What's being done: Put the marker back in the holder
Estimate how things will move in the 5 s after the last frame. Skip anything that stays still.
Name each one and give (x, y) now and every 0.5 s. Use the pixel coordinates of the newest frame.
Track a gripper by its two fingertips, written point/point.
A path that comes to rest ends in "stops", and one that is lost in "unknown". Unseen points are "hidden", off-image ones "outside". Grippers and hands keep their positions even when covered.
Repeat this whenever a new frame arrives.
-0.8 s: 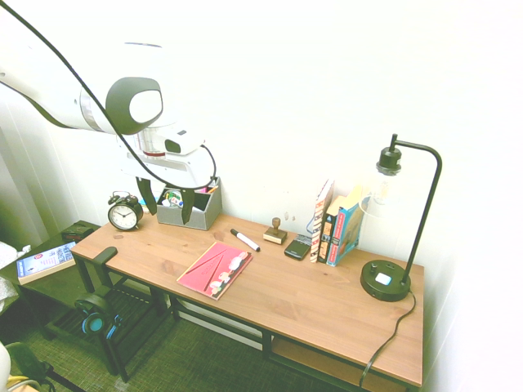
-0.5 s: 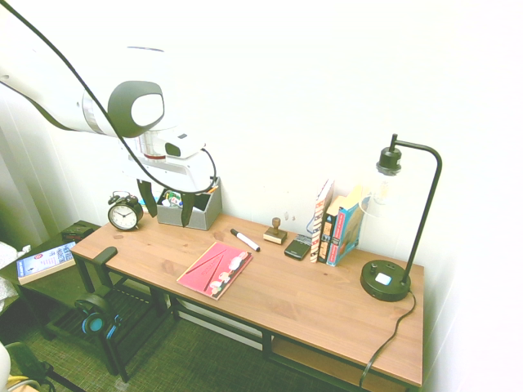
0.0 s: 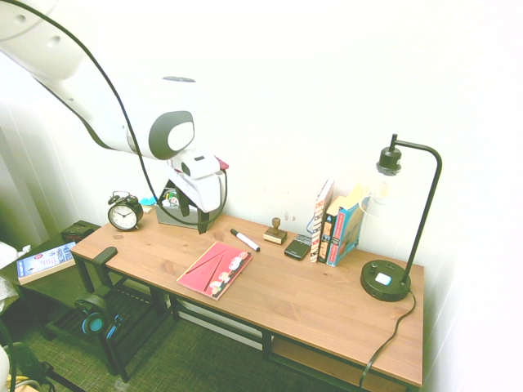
white marker with black cap: (245, 240) (245, 240) (245, 240) (245, 240) (246, 239) (247, 237) (238, 237) (220, 216) (201, 169) hidden hidden
gripper: (202, 230)/(187, 213) (219, 239)/(218, 221) (229, 236)/(229, 219) (236, 237)/(236, 220) (236, 238)/(237, 223) (236, 237)/(237, 229) (235, 235)/(235, 233) (208, 223)/(208, 221) (184, 167)/(185, 165) (174, 181)/(175, 179) (181, 194)/(182, 192)

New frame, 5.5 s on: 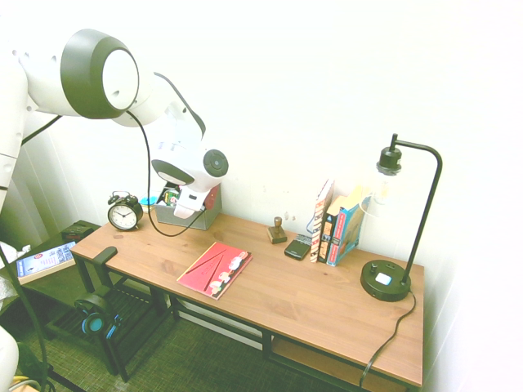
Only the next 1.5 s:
gripper: (182, 195)/(183, 192) (175, 185)/(177, 171) (165, 198)/(157, 178) (181, 204)/(160, 193)

